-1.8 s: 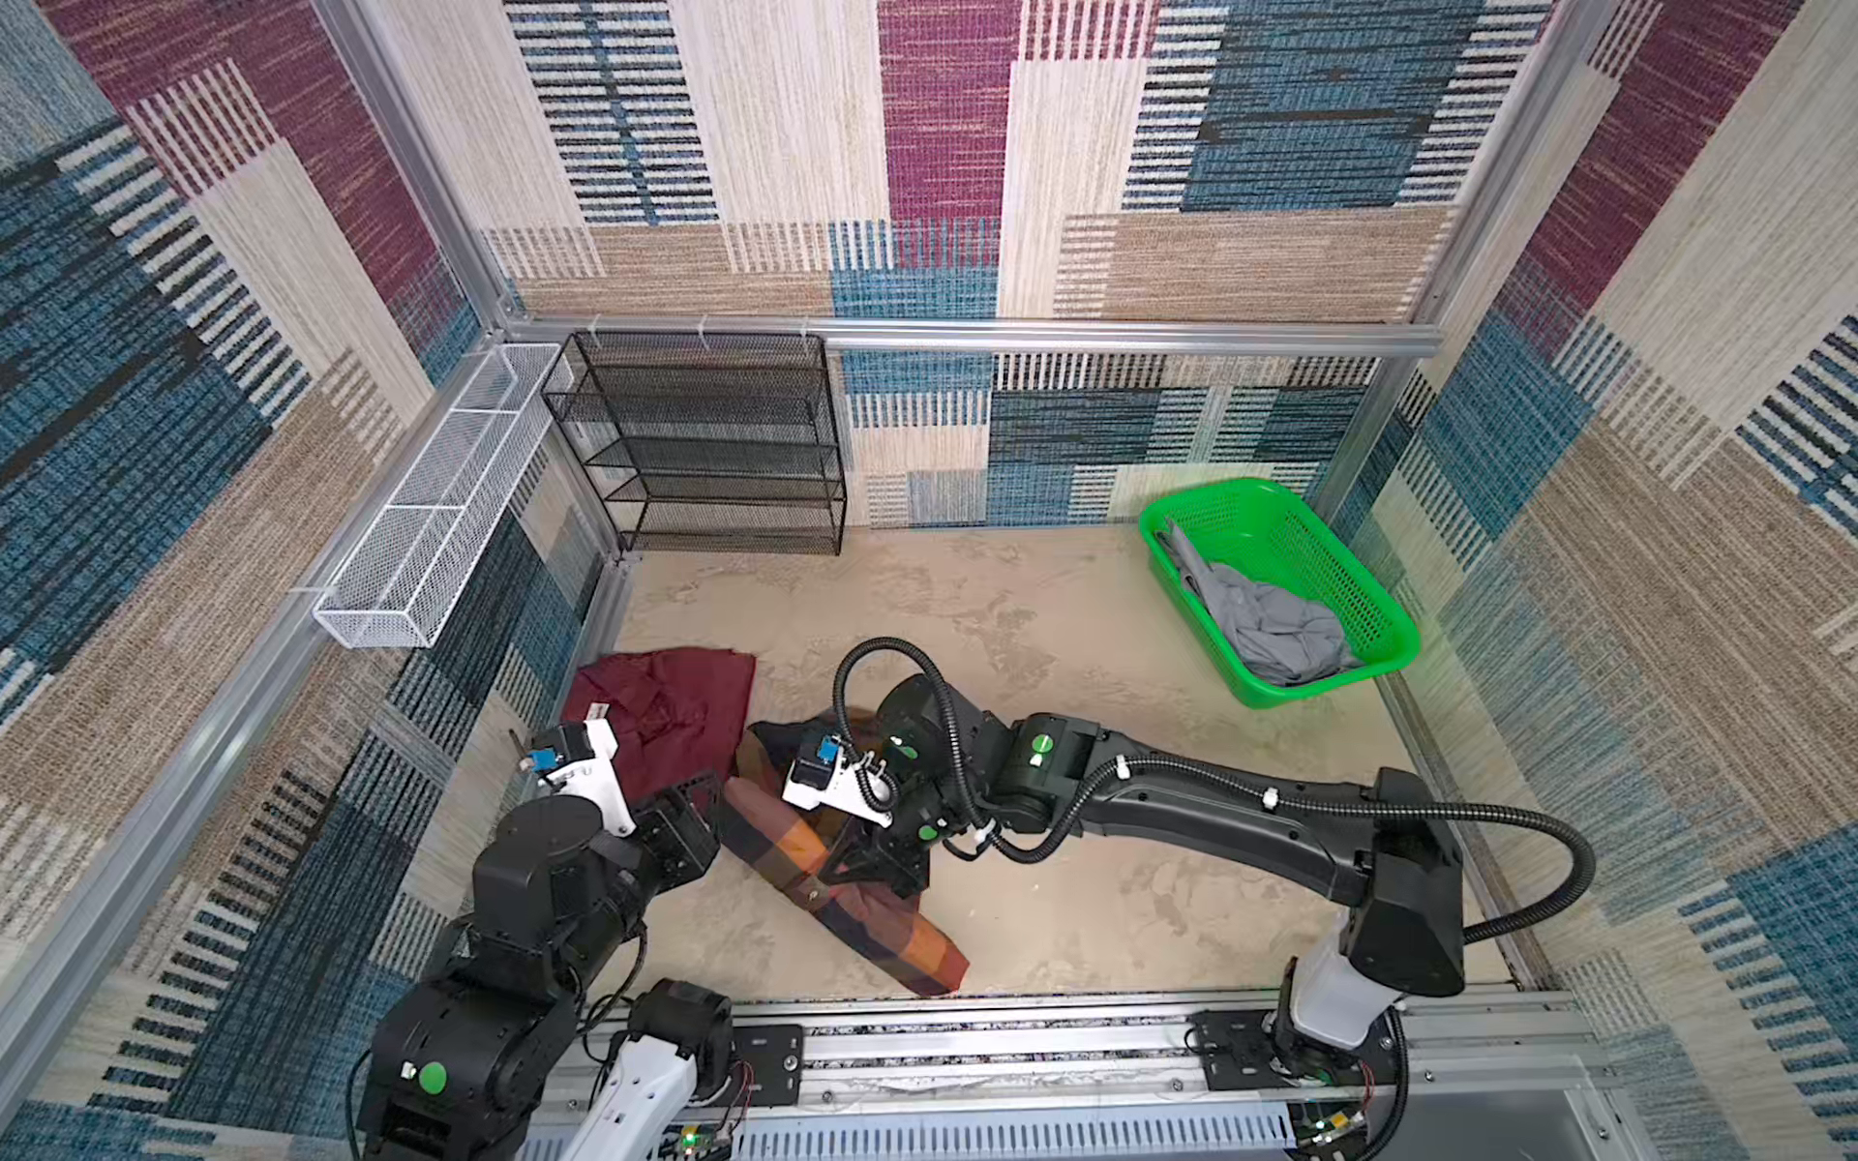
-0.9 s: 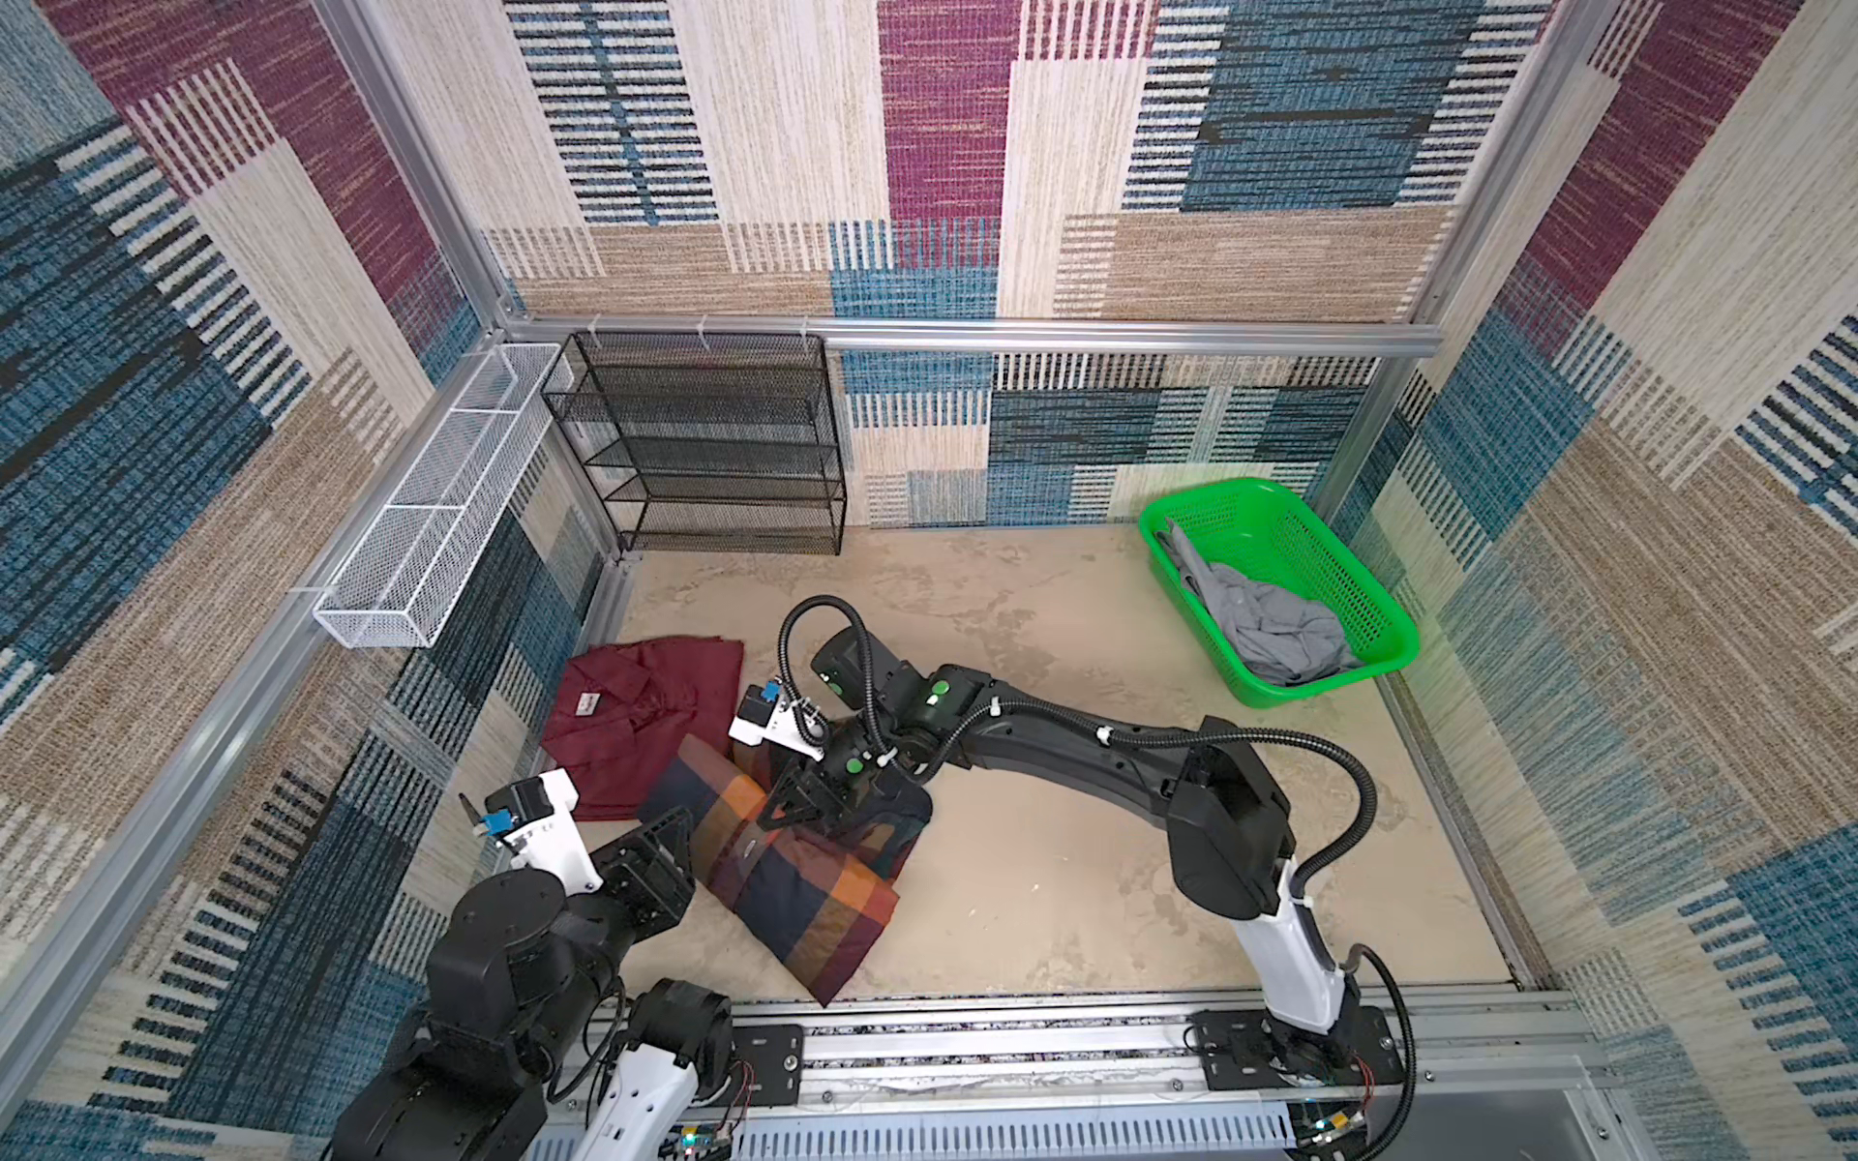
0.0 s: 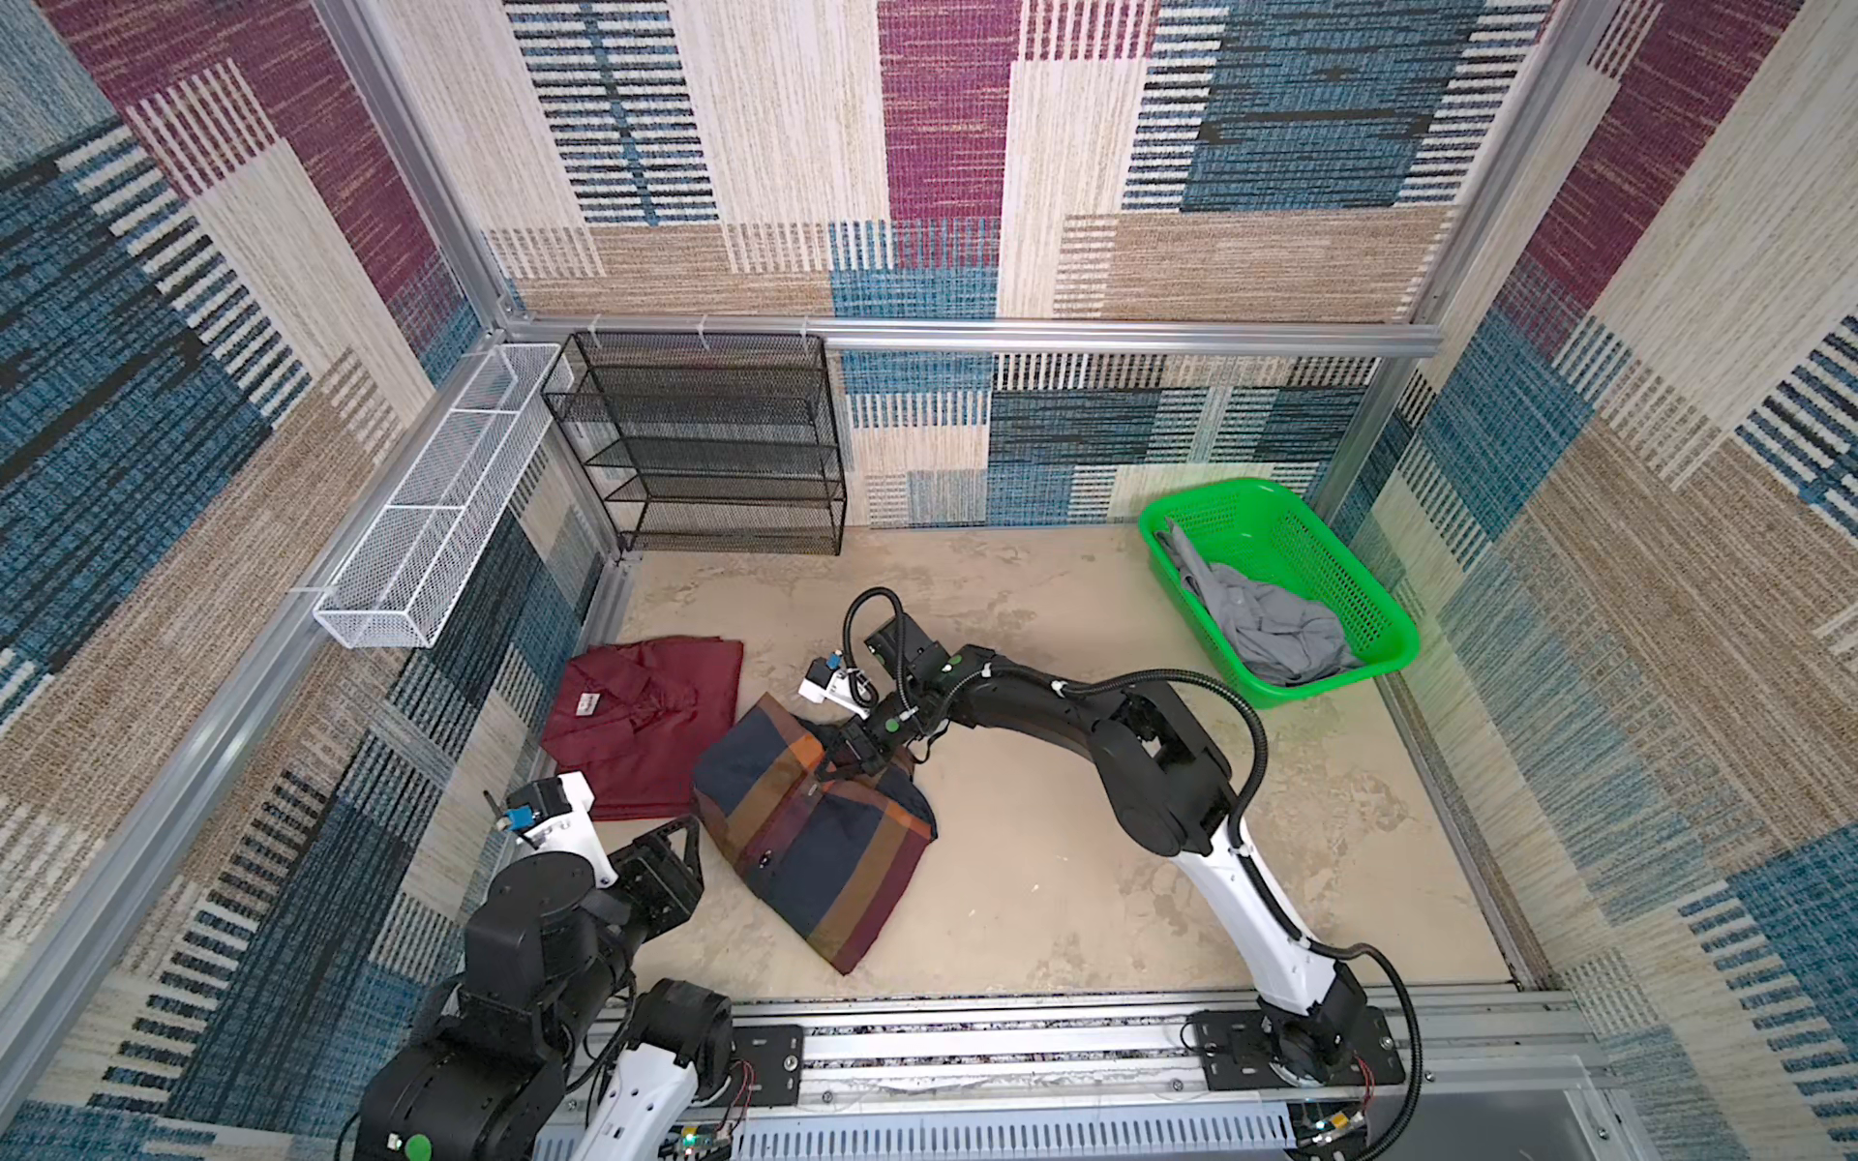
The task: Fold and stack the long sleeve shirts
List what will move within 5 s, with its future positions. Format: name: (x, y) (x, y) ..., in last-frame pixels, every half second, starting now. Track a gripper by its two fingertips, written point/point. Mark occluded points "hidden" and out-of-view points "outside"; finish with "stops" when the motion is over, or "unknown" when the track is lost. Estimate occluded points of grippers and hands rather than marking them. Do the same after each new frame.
plaid long sleeve shirt: (813, 827) (909, 829) (963, 813) stops
robot's left gripper: (655, 840)/(695, 818) (678, 839)/(716, 818) (755, 804)/(790, 785) (788, 800)/(823, 781) (839, 749)/(874, 733) (860, 750)/(891, 734) (846, 766)/(878, 752) (896, 764)/(931, 750) (920, 820)/(954, 808) stops
robot's right gripper: (820, 774)/(821, 773) (910, 776)/(911, 776) (994, 775)/(995, 775) (978, 738)/(1006, 736) (951, 702)/(962, 700) (944, 712)/(954, 712) (949, 708)/(974, 708) (1021, 721)/(1065, 726) (1013, 763)/(1046, 766) (994, 787)/(1015, 787) (989, 792)/(1003, 792)

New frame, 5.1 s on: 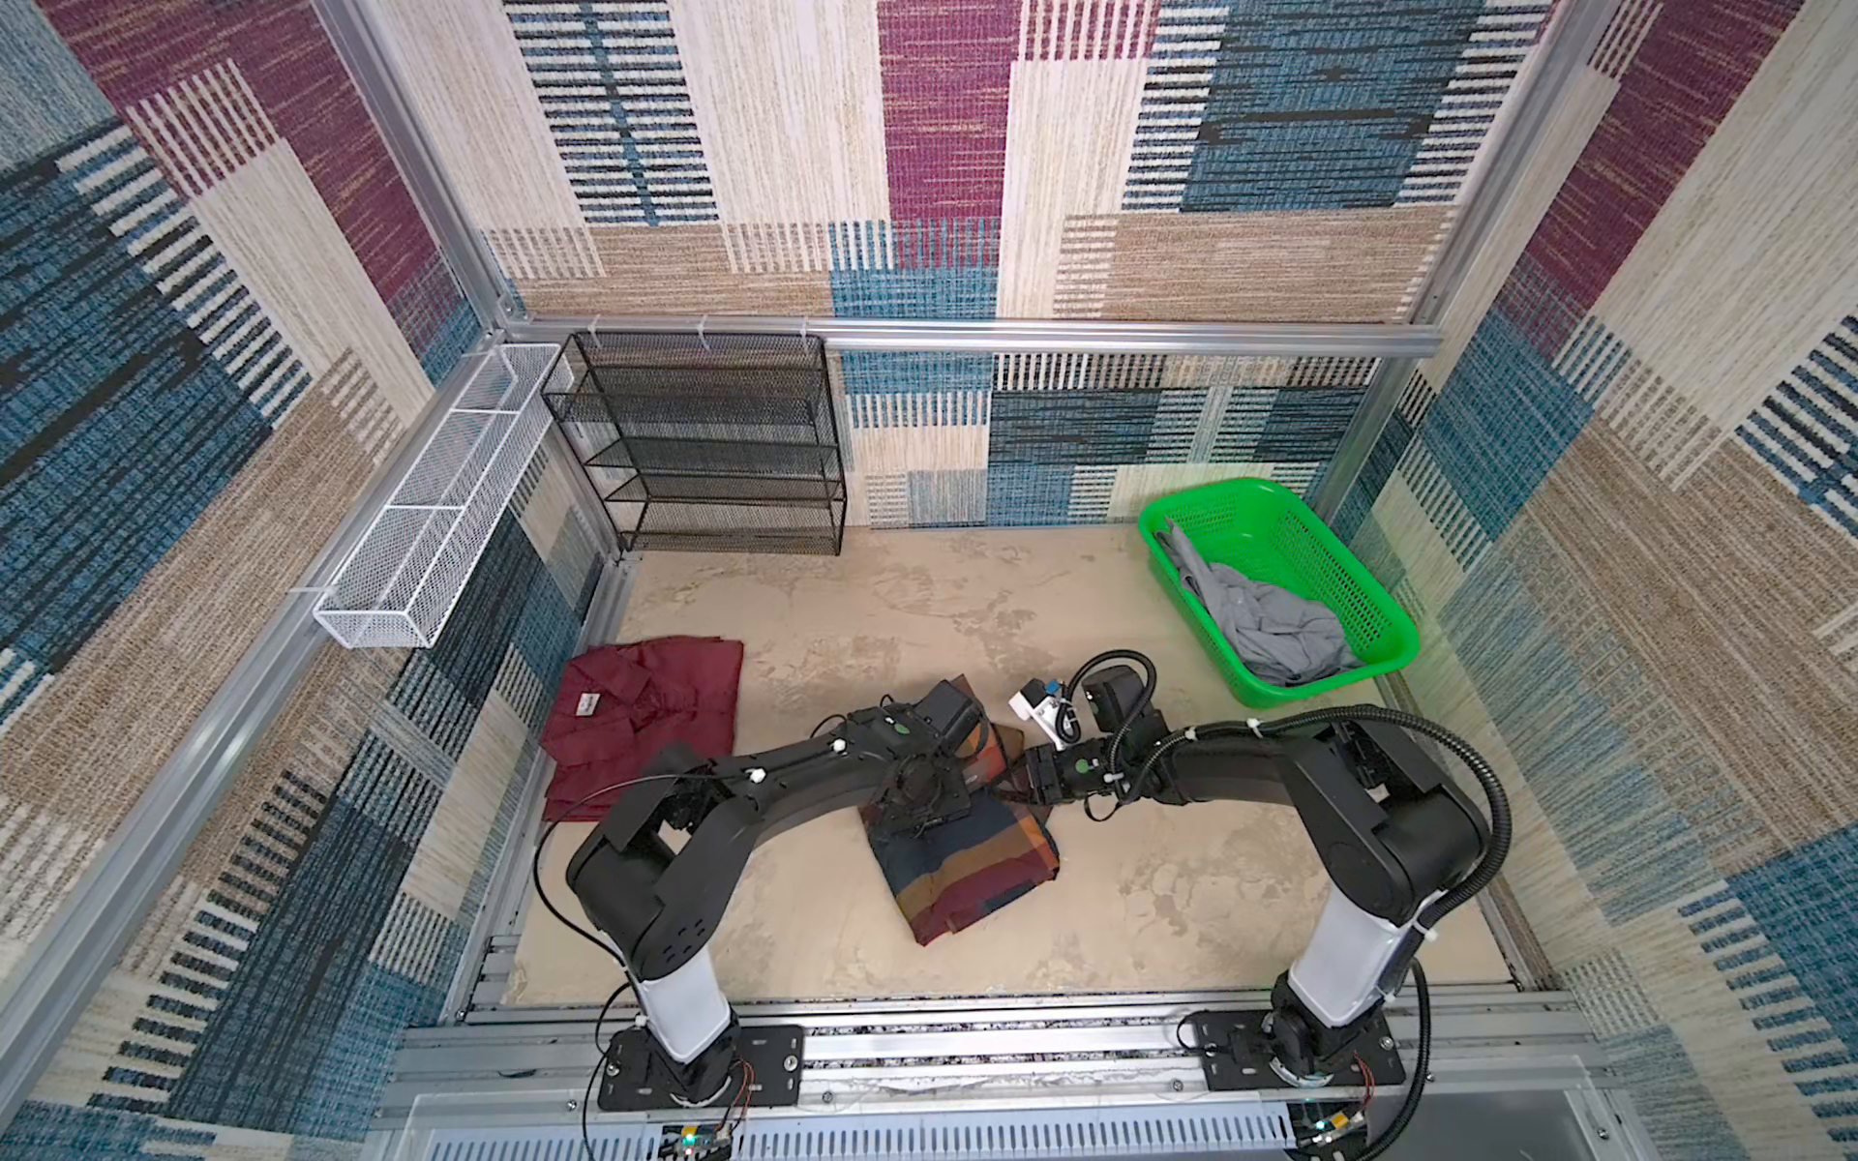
plaid long sleeve shirt: (961, 813) (961, 813) (1021, 743) (1122, 729) (1016, 741) (940, 757) (932, 778) (924, 795) stops
robot's left gripper: (925, 826)/(957, 815) (923, 819)/(956, 809) (866, 697)/(907, 683) (786, 742)/(827, 727) (772, 799)/(809, 786) (744, 850)/(781, 835) (750, 857)/(788, 839) (774, 860)/(809, 841) (792, 868)/(825, 847) (807, 908)/(850, 875) (831, 876)/(872, 847)
robot's right gripper: (987, 791)/(999, 791) (995, 788)/(997, 788) (1045, 736)/(1046, 736) (1127, 701)/(1130, 700) (1006, 733)/(1008, 732) (881, 814)/(901, 795) (820, 855)/(865, 816) (894, 761)/(921, 747) (882, 819)/(907, 808) (920, 737)/(962, 719) (956, 764)/(991, 753)

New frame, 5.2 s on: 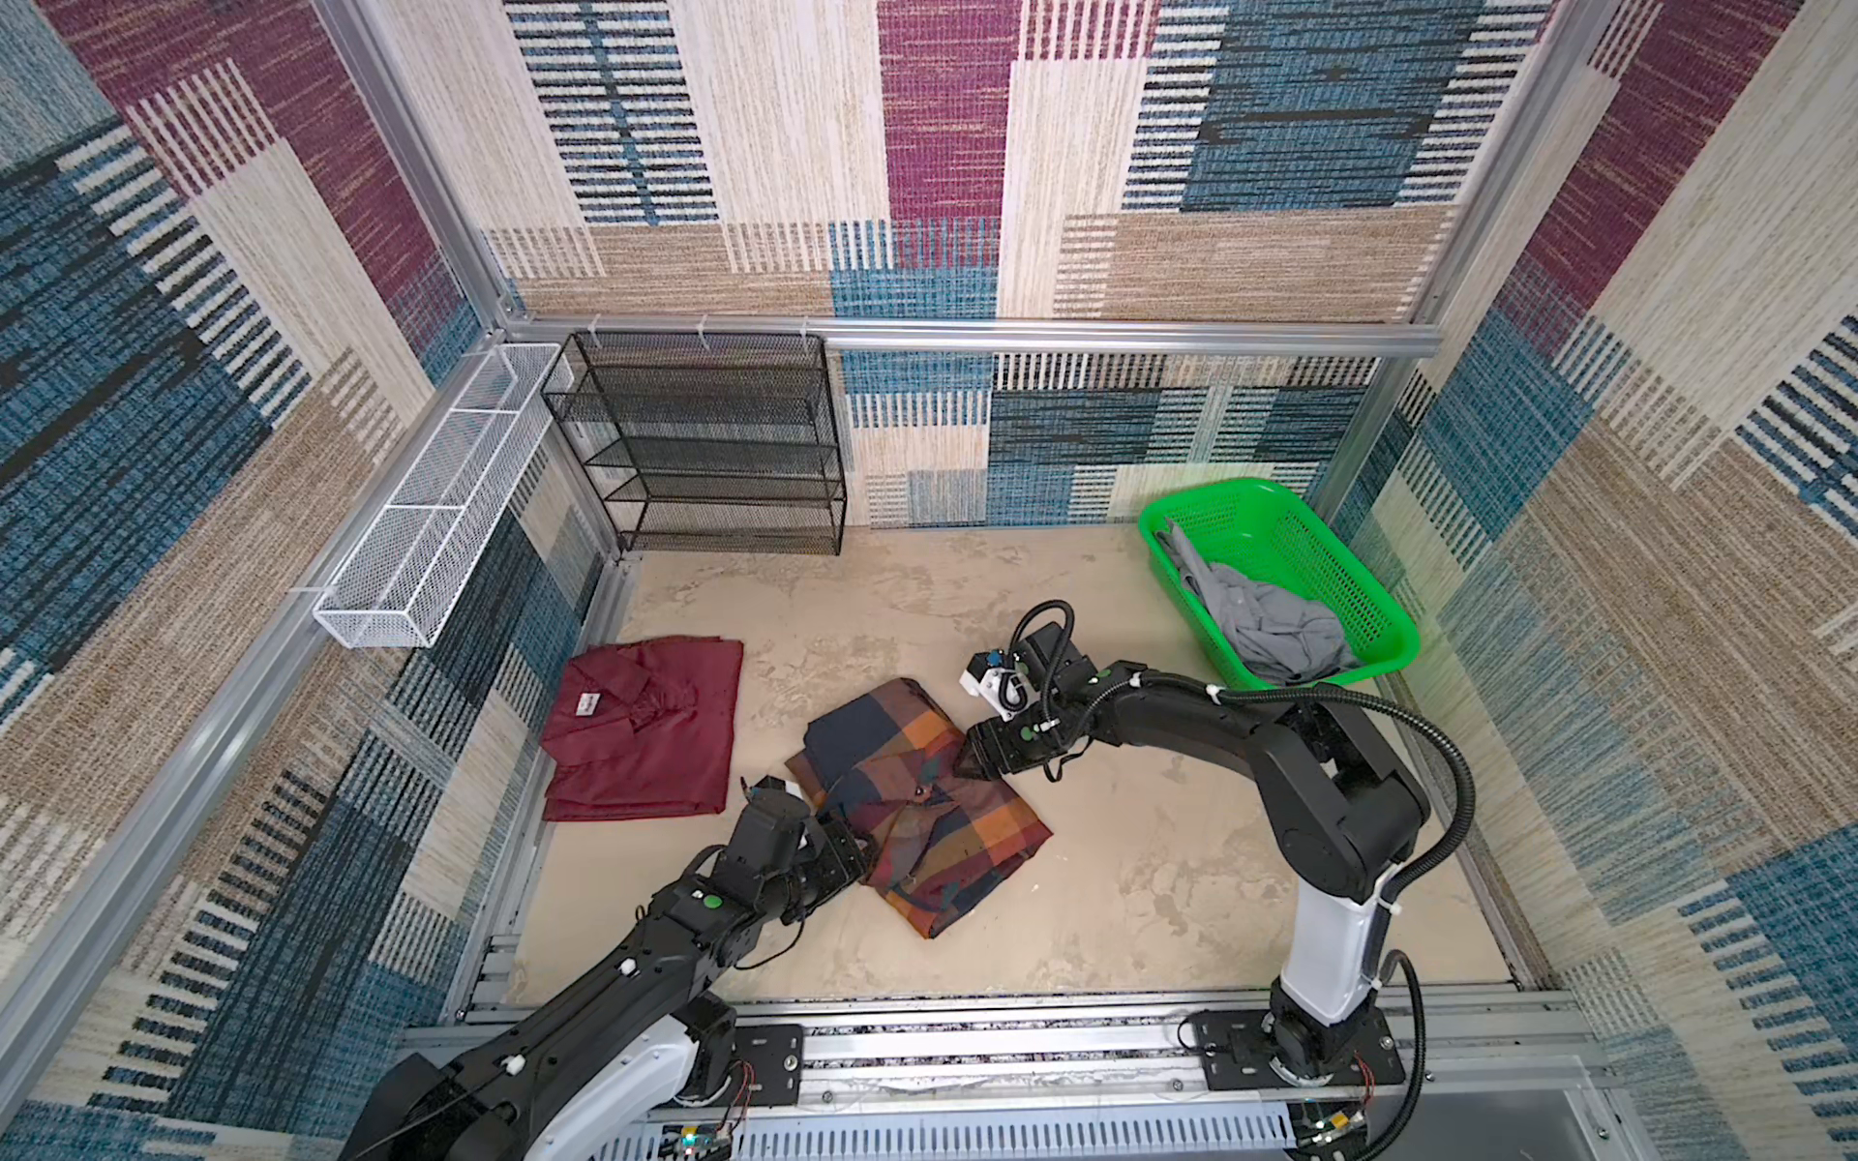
plaid long sleeve shirt: (917, 804) (910, 807) (883, 784) (743, 729) (704, 719) (666, 709) (650, 709) stops
robot's left gripper: (836, 871)/(874, 843) (857, 846)/(870, 836) (837, 777)/(839, 775) (693, 720)/(696, 718) (624, 711)/(627, 708) (594, 699)/(596, 696) (596, 698)/(599, 696) (557, 690)/(595, 659) (563, 707)/(623, 653) (589, 755)/(647, 702) (594, 761)/(653, 707)
robot's right gripper: (954, 772)/(983, 763) (961, 803)/(976, 799) (918, 788)/(919, 787) (787, 736)/(789, 735) (669, 723)/(671, 722) (670, 710)/(672, 710) (683, 706)/(684, 705) (682, 712)/(692, 711) (678, 712)/(711, 713) (717, 698)/(763, 702) (688, 661)/(714, 657)

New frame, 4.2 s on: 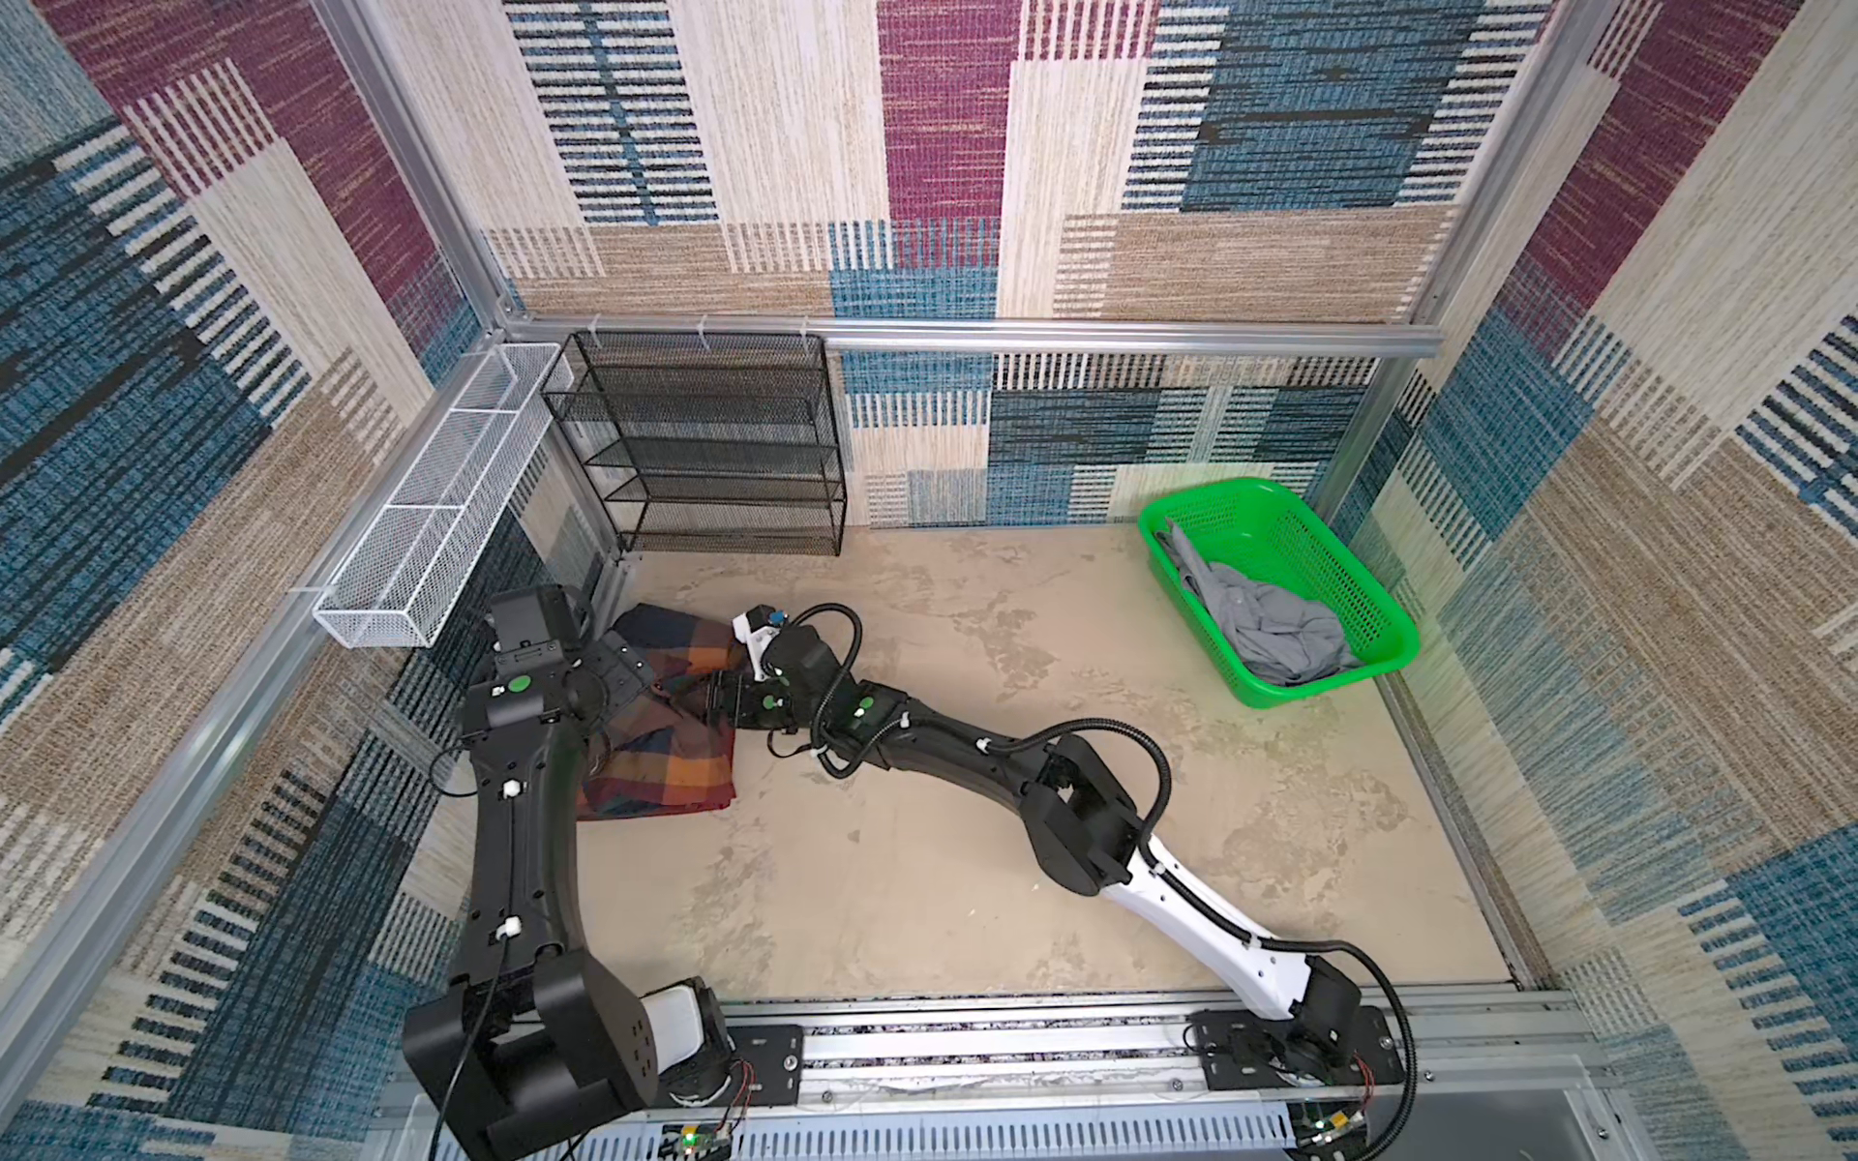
robot's left gripper: (569, 723)/(628, 670) (598, 762)/(655, 708) (594, 768)/(653, 713) (592, 763)/(657, 703) (658, 740)/(731, 707) (666, 760)/(738, 734) (672, 740)/(743, 721) (649, 728)/(721, 706) (671, 719)/(743, 702) (680, 710)/(751, 696) (685, 698)/(756, 686)
robot's right gripper: (677, 695)/(721, 698) (732, 711)/(776, 711) (697, 711)/(704, 709) (686, 728)/(716, 712) (874, 643)/(935, 608) (1176, 660)/(1257, 664) (1220, 679)/(1300, 699) (1217, 673)/(1293, 687) stops

